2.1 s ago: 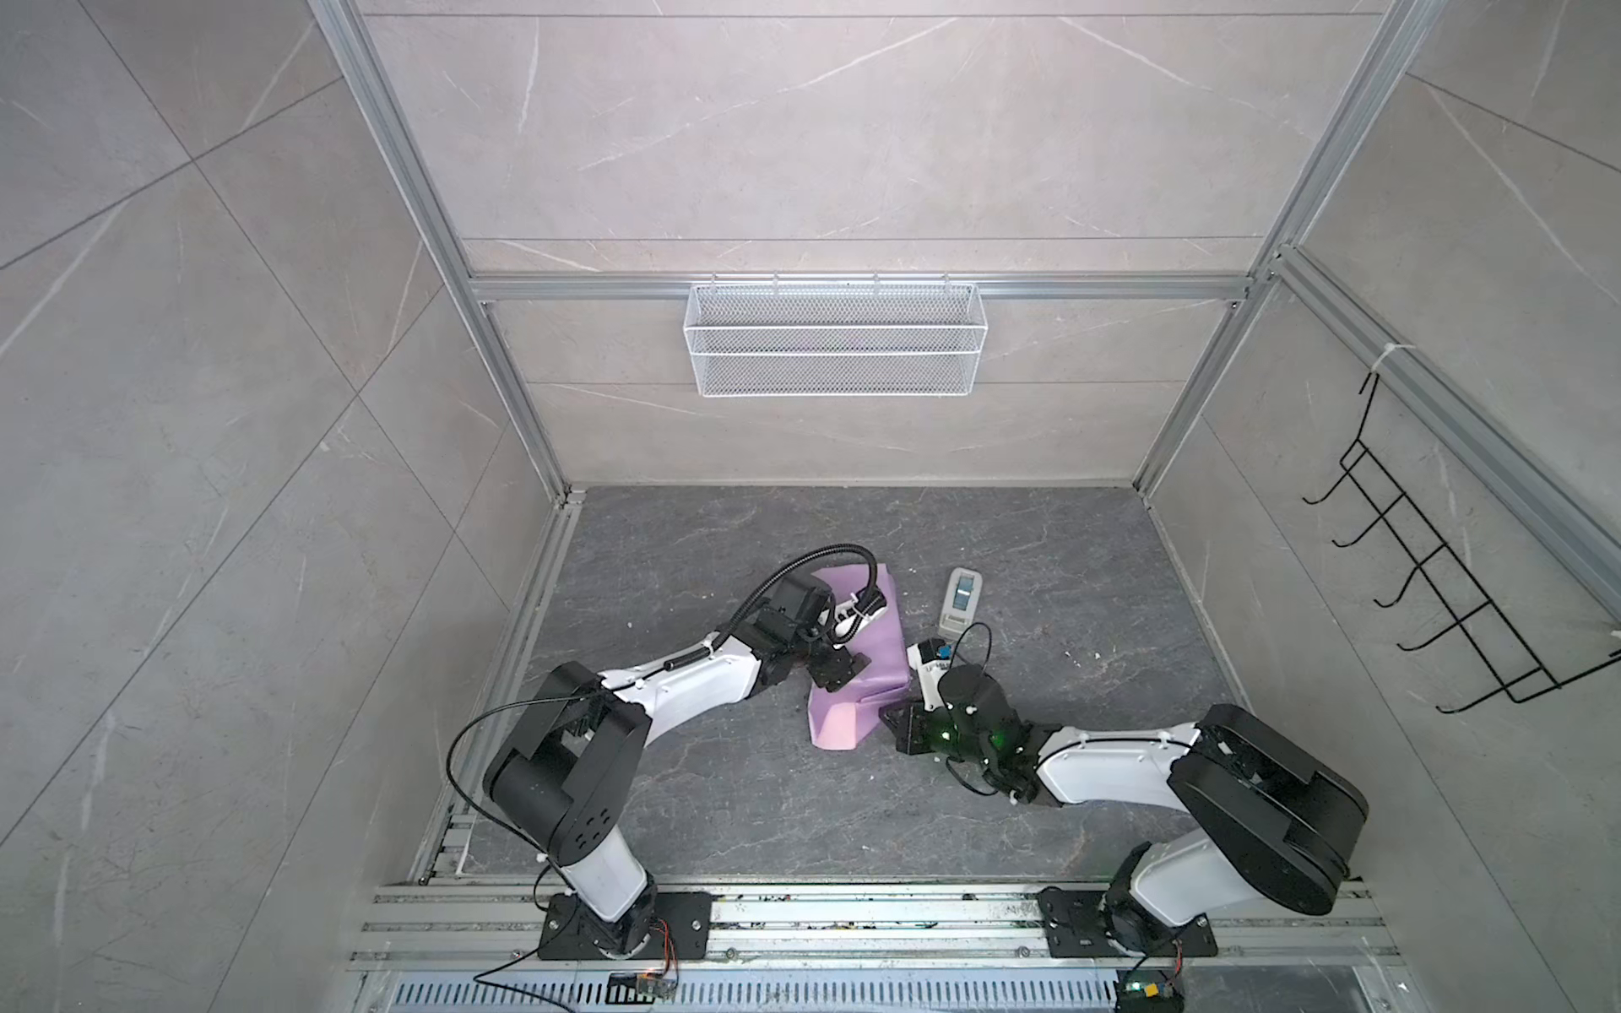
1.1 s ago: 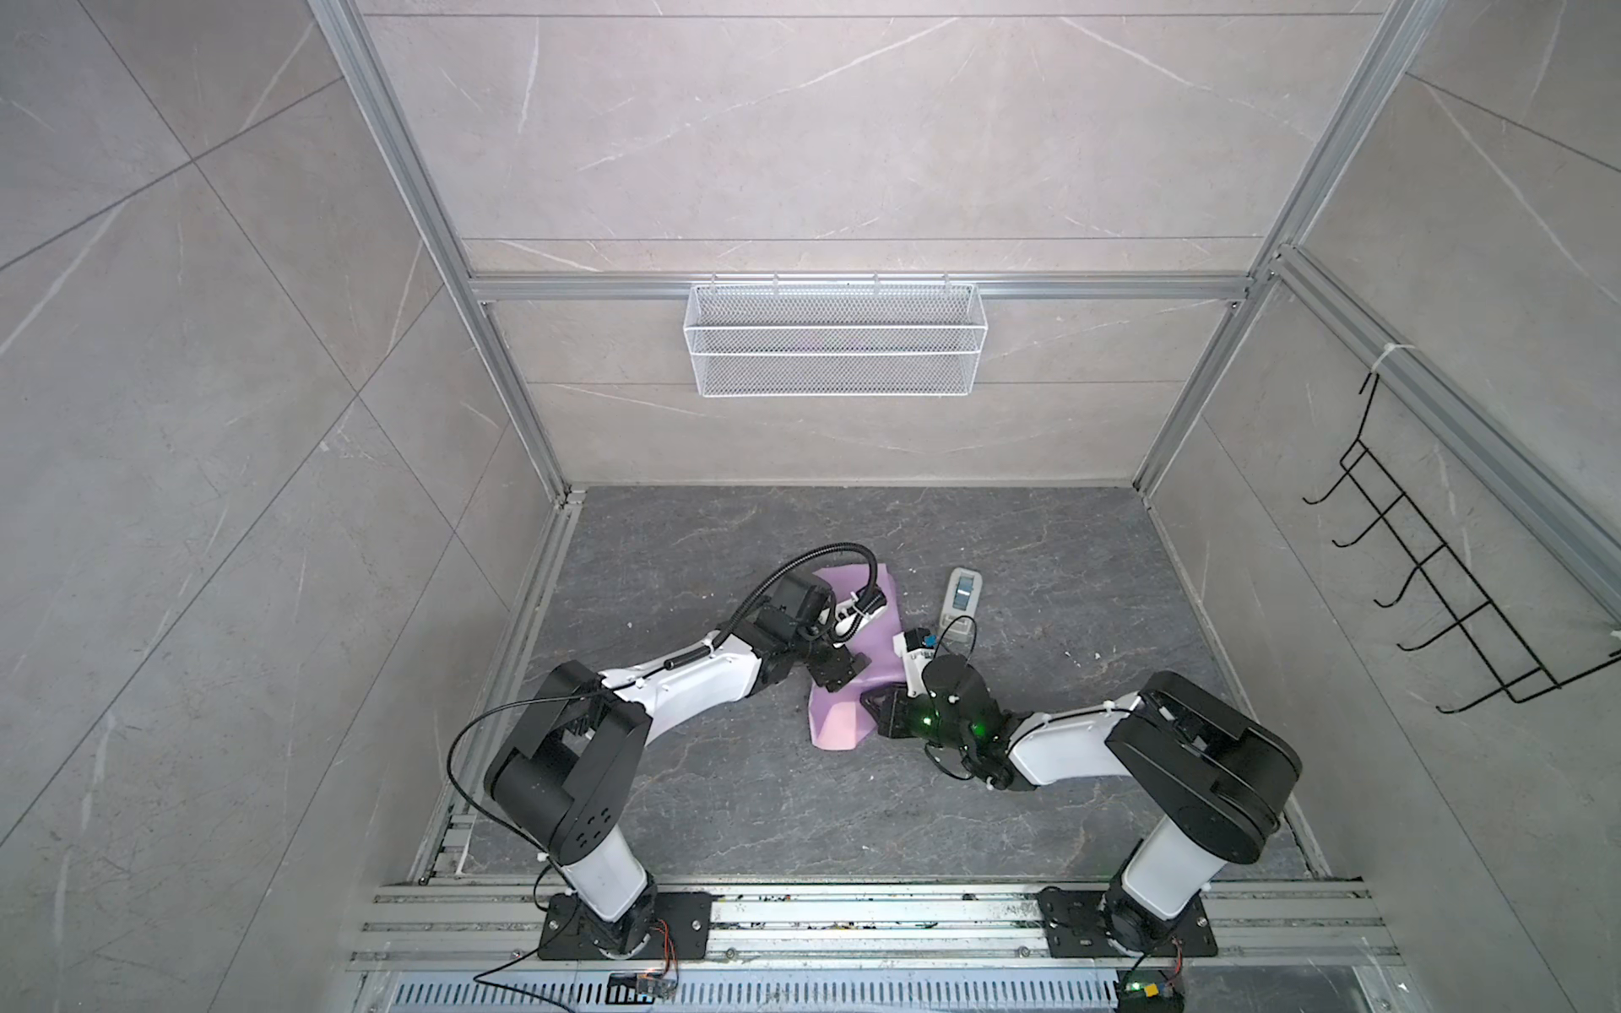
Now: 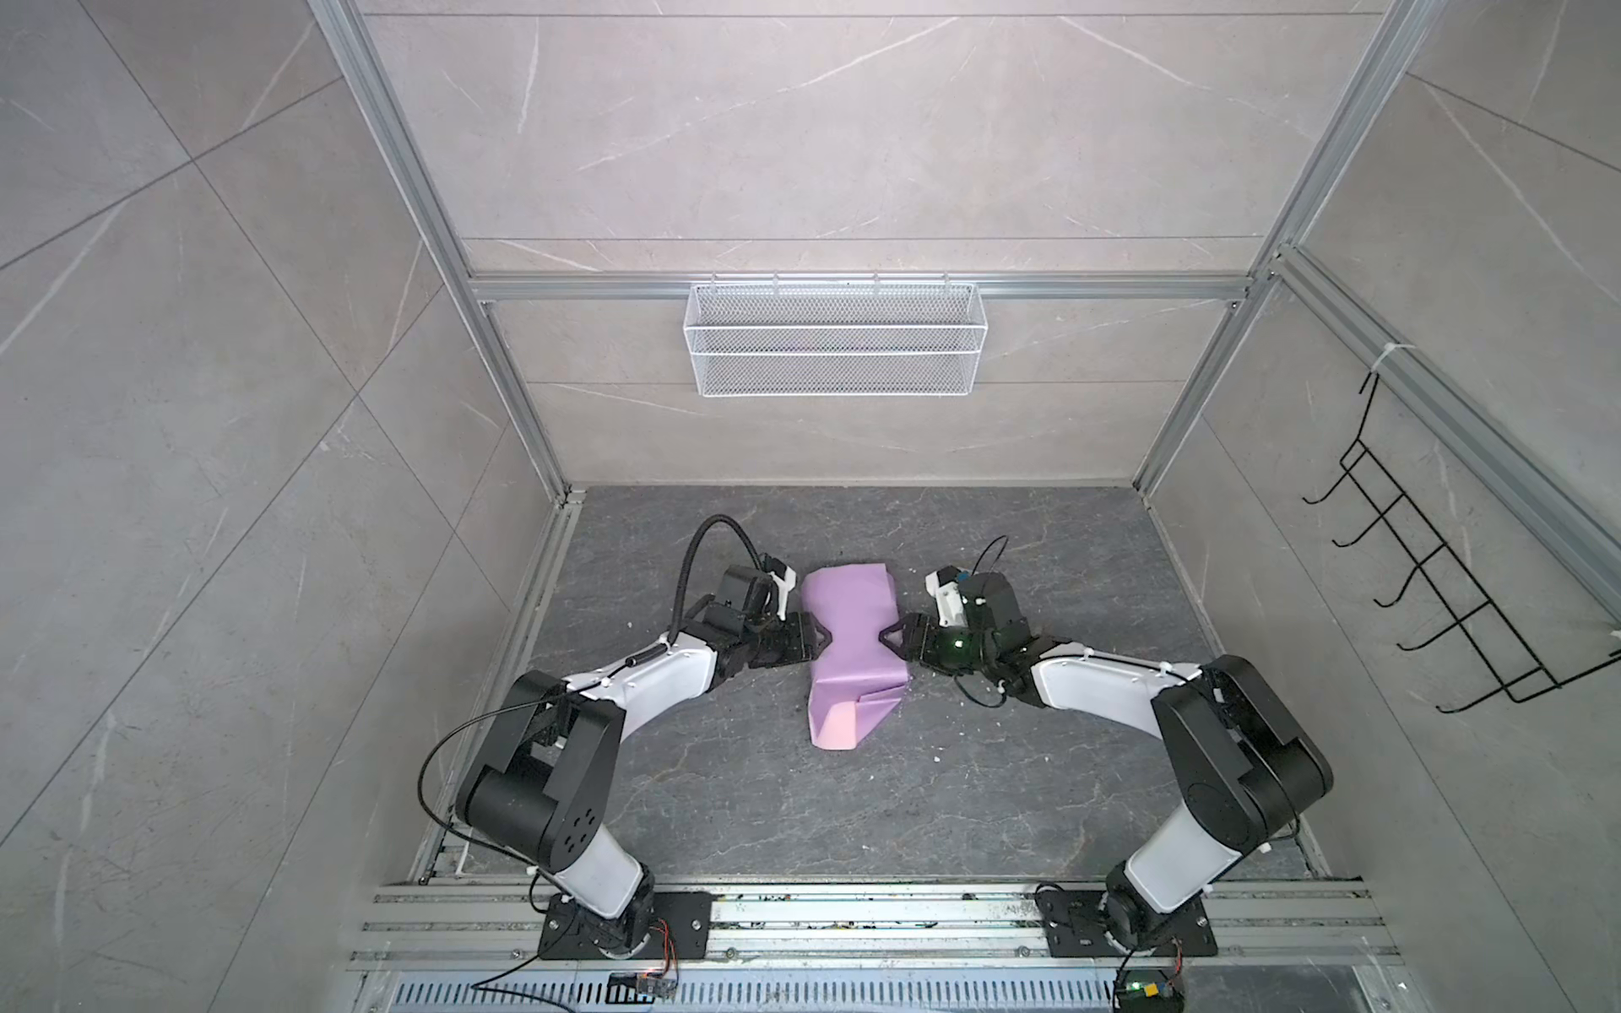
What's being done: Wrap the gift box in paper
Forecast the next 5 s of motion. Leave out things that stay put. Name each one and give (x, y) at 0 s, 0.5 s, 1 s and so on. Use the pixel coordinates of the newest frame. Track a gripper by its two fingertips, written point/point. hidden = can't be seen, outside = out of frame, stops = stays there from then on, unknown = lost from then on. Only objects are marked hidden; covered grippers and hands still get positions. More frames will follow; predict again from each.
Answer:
robot's left gripper: (810, 639)/(834, 635) (832, 650)/(861, 644) (782, 689)/(795, 687) (806, 704)/(809, 704) (823, 710)/(824, 710) (832, 710)/(832, 710) (840, 703)/(841, 703) (849, 702)/(854, 703) (854, 697)/(861, 698) stops

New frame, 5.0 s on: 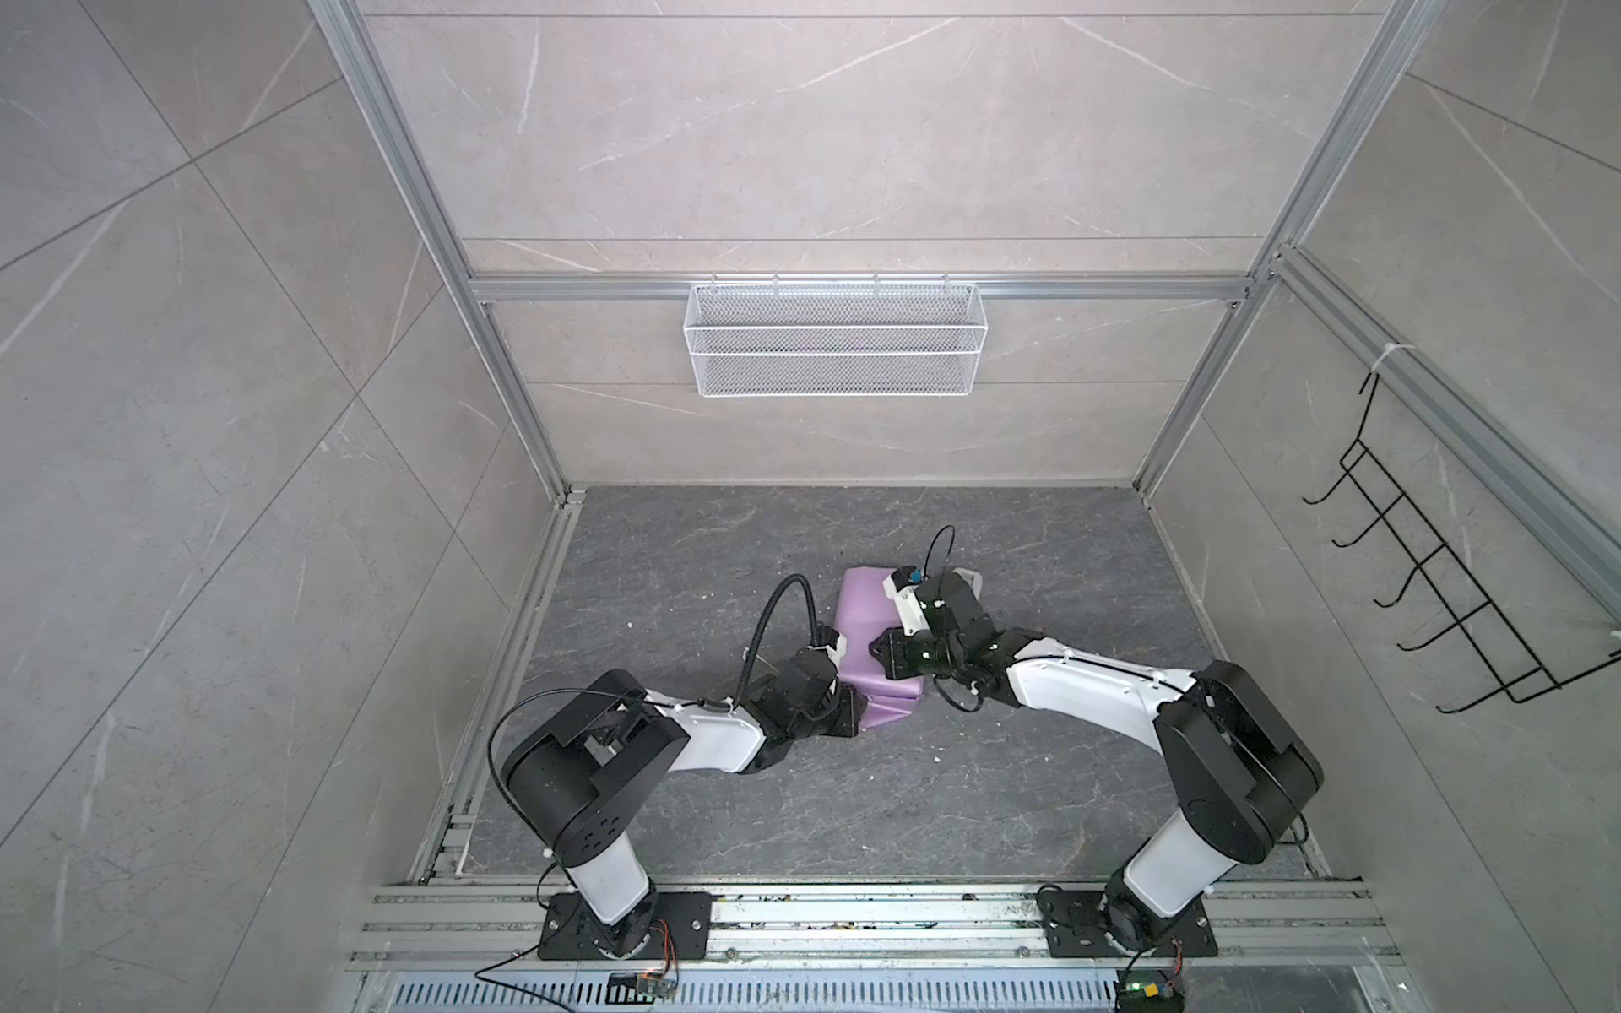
robot's left gripper: (857, 697)/(868, 698) (852, 700)/(857, 701) (847, 714)/(849, 714) (854, 710)/(858, 711) (862, 699)/(865, 700) (860, 699)/(870, 701) (843, 705)/(851, 707) (859, 722)/(862, 723) (868, 732)/(871, 733) (865, 723)/(876, 728) (795, 650)/(826, 649)
robot's right gripper: (870, 650)/(876, 649) (870, 650)/(876, 649) (870, 650)/(876, 649) (870, 650)/(876, 649) (870, 650)/(876, 649) (870, 650)/(876, 649) (870, 650)/(876, 649) (871, 650)/(876, 649) (871, 650)/(876, 649) (870, 650)/(877, 649) (886, 632)/(906, 630)

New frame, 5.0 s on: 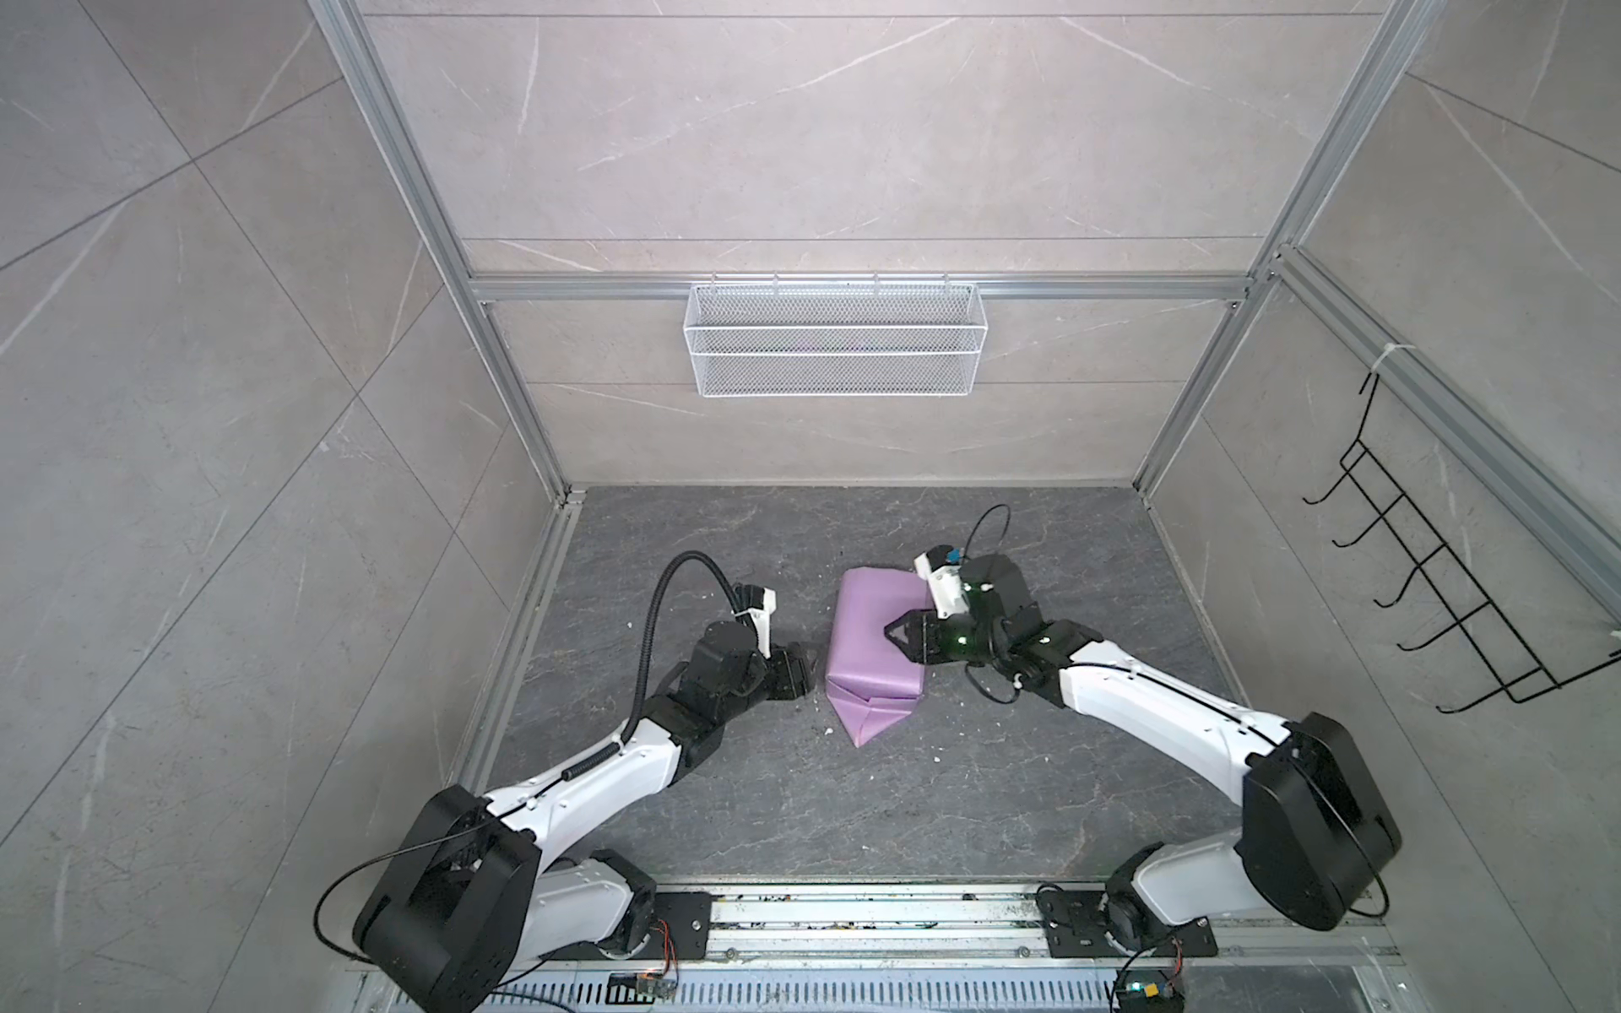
robot's left gripper: (795, 650)/(826, 649) (831, 658)/(862, 650) (839, 694)/(869, 687) (834, 722)/(871, 741) (868, 735)/(889, 758) (870, 742)/(885, 767) (875, 737)/(887, 760) (884, 736)/(892, 751) (892, 741)/(892, 741) (890, 733)/(890, 733) (877, 720)/(894, 744)
robot's right gripper: (886, 632)/(906, 630) (895, 650)/(924, 658) (894, 627)/(923, 635) (945, 654)/(981, 656) (949, 680)/(985, 683) (948, 683)/(984, 686) (948, 683)/(984, 686) (949, 688)/(985, 690) (950, 690)/(986, 693) (957, 708)/(990, 711) (952, 714)/(983, 718)

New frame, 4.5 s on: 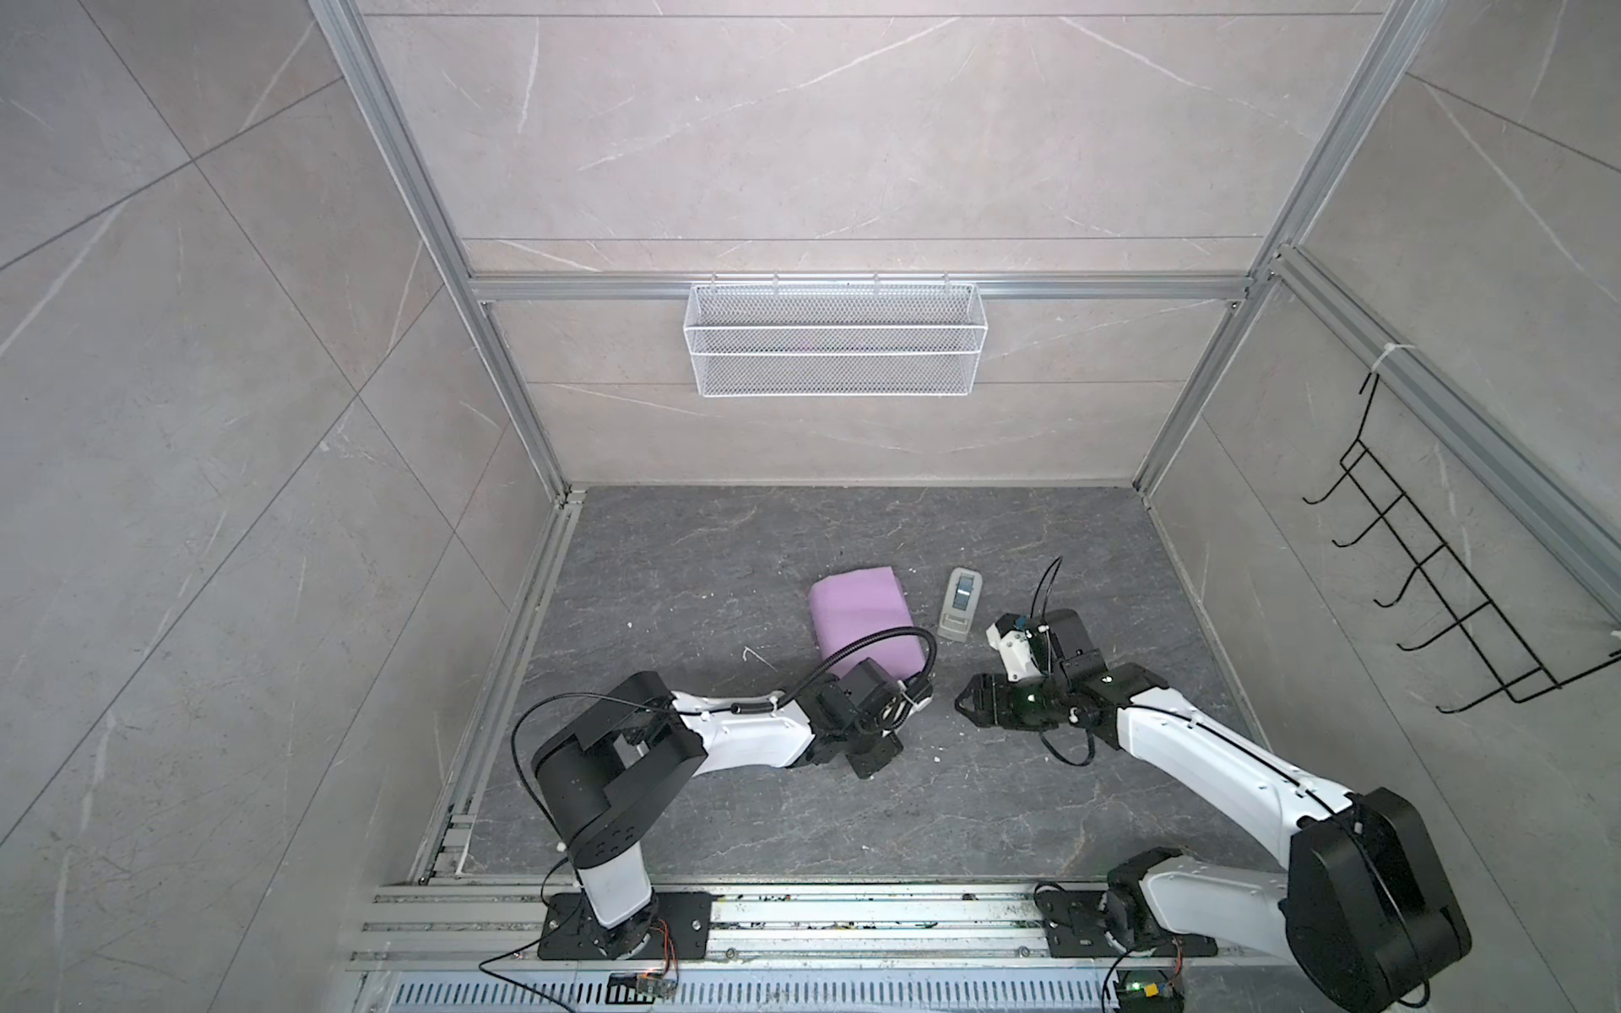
robot's left gripper: (891, 734)/(891, 734) (877, 720)/(893, 743) (878, 729)/(893, 753) (887, 737)/(890, 742) (893, 739)/(893, 740) (890, 728)/(890, 728) (888, 723)/(888, 723) (887, 718)/(891, 722) (865, 722)/(880, 752) (867, 712)/(877, 743) (879, 704)/(886, 729)
robot's right gripper: (956, 705)/(990, 708) (952, 714)/(983, 718) (952, 714)/(982, 718) (951, 715)/(982, 719) (950, 726)/(979, 731) (925, 744)/(940, 746) (897, 754)/(906, 755) (887, 731)/(894, 732) stops

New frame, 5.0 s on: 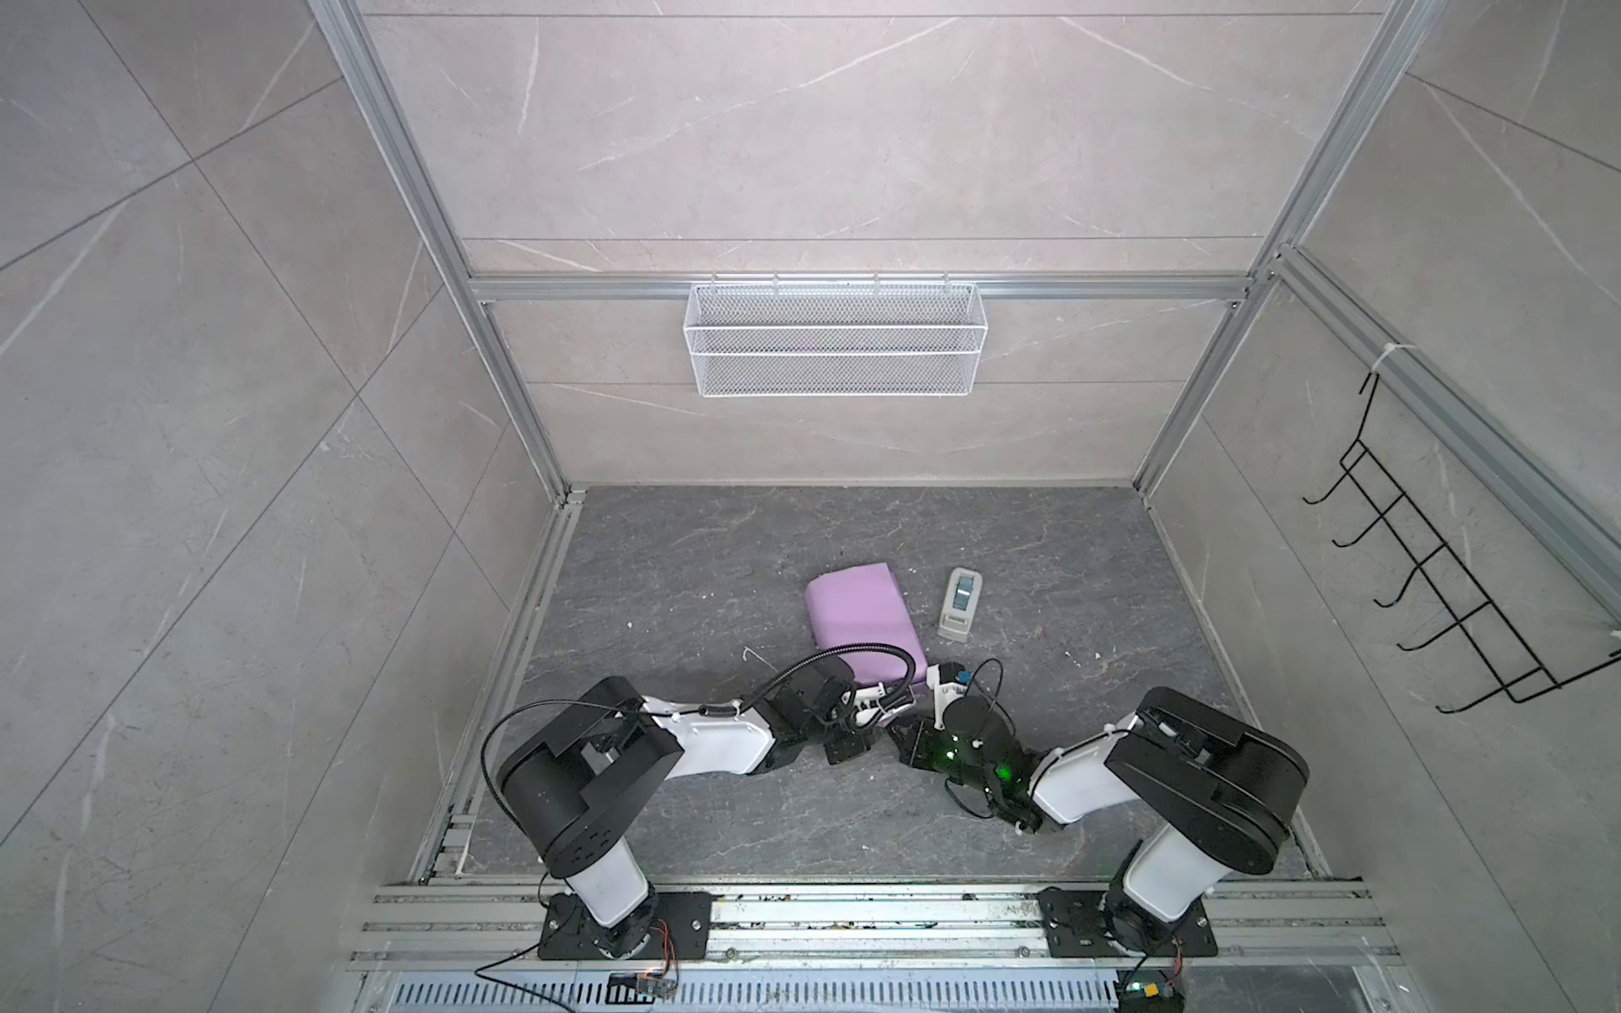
robot's right gripper: (887, 725)/(892, 726) (888, 724)/(892, 725) (924, 703)/(933, 705) (911, 646)/(936, 652) (902, 659)/(926, 662) (909, 668)/(928, 670) (905, 681)/(923, 683) (905, 685)/(923, 685) (905, 687)/(929, 686) (919, 720)/(957, 708) (894, 733)/(932, 716)

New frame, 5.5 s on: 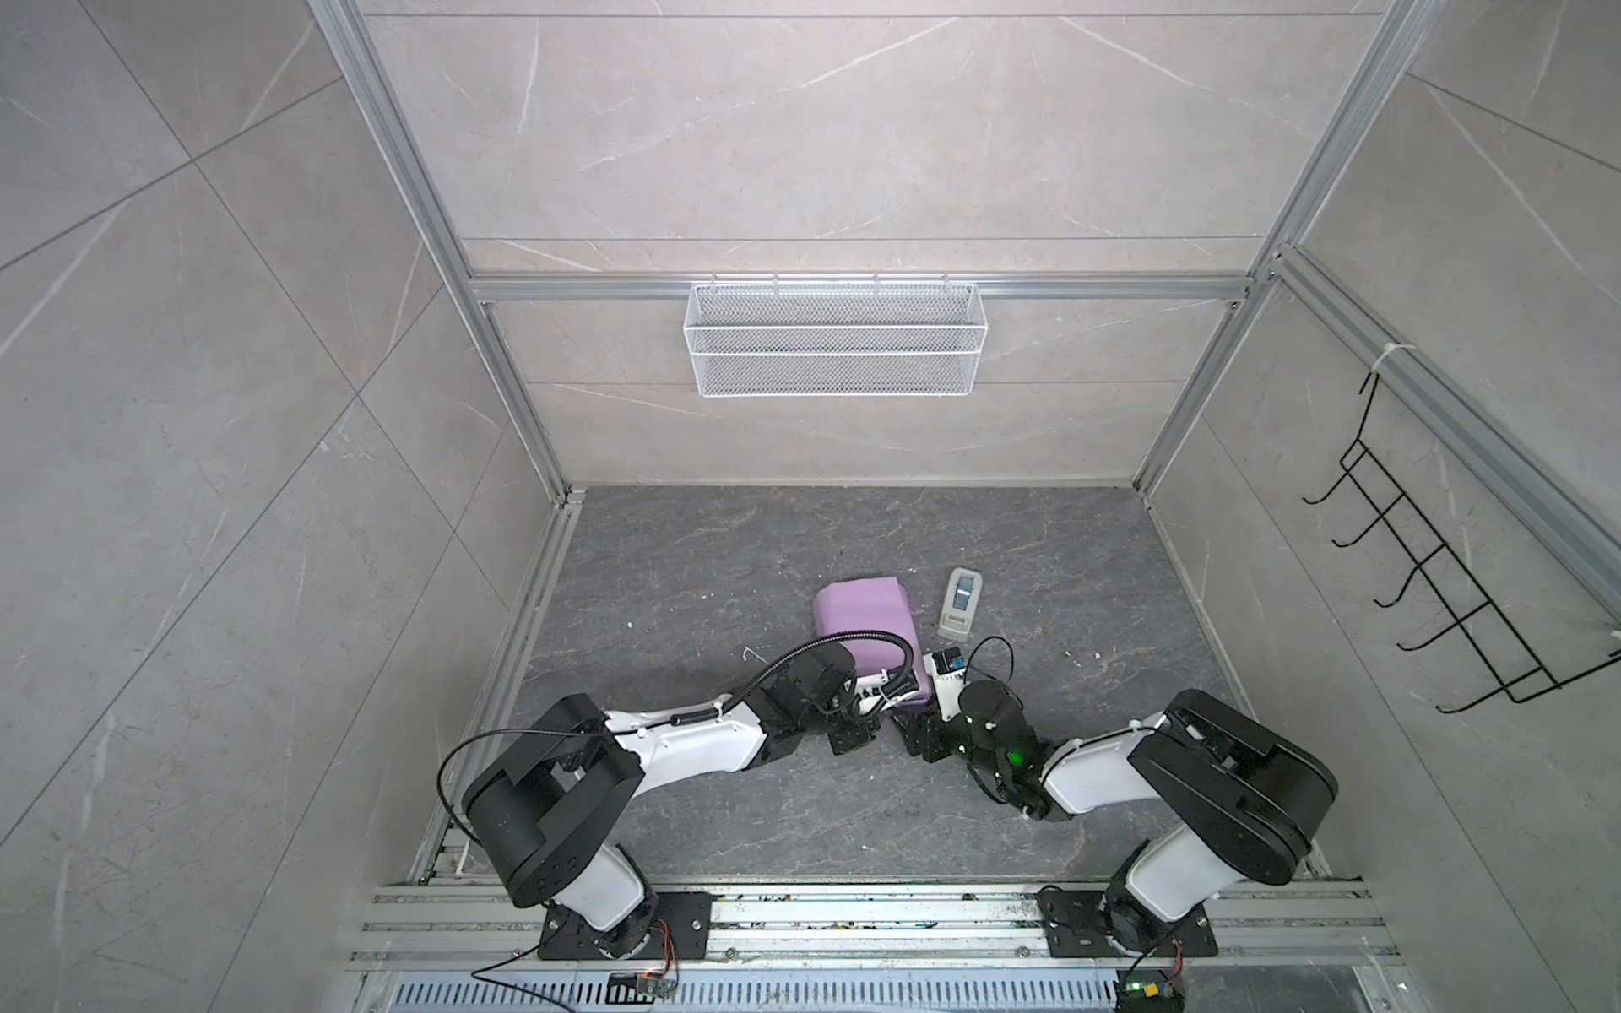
robot's left gripper: (888, 698)/(892, 711) (868, 667)/(887, 723) (863, 655)/(877, 720) stops
robot's right gripper: (892, 712)/(926, 700) (893, 710)/(926, 699) (894, 709)/(925, 699) (894, 709)/(925, 699) (895, 709)/(925, 700) (892, 709)/(930, 697) (878, 701)/(924, 690) (875, 692)/(918, 687) (913, 680)/(960, 681) (954, 616)/(993, 628) (966, 603)/(981, 616)

